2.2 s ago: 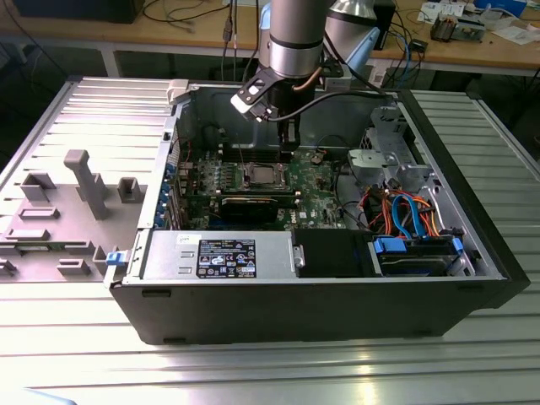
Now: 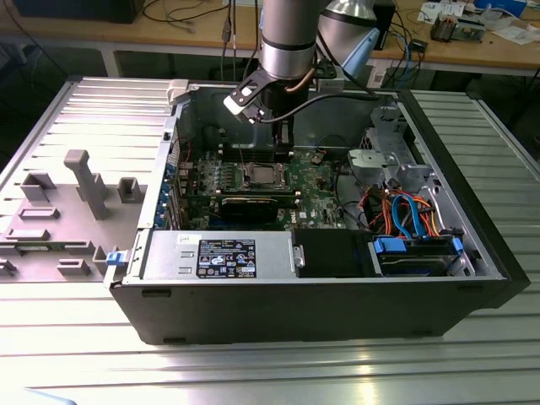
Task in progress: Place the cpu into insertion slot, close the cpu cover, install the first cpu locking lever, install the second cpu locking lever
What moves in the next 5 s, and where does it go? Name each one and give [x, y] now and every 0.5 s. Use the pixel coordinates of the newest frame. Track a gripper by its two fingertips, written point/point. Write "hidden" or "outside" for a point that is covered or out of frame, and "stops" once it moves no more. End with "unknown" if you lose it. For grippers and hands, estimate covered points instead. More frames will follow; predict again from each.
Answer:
metal CPU socket cover: [280, 169] [276, 168] [270, 170] [265, 174] stops
gripper: [279, 161]/[279, 160] [276, 161]/[276, 160] [262, 163]/[262, 163] [254, 167]/[254, 167] [253, 170]/[253, 170] [252, 172]/[252, 172] [251, 175]/[251, 175] [251, 174]/[251, 174] [260, 174]/[260, 174] stops

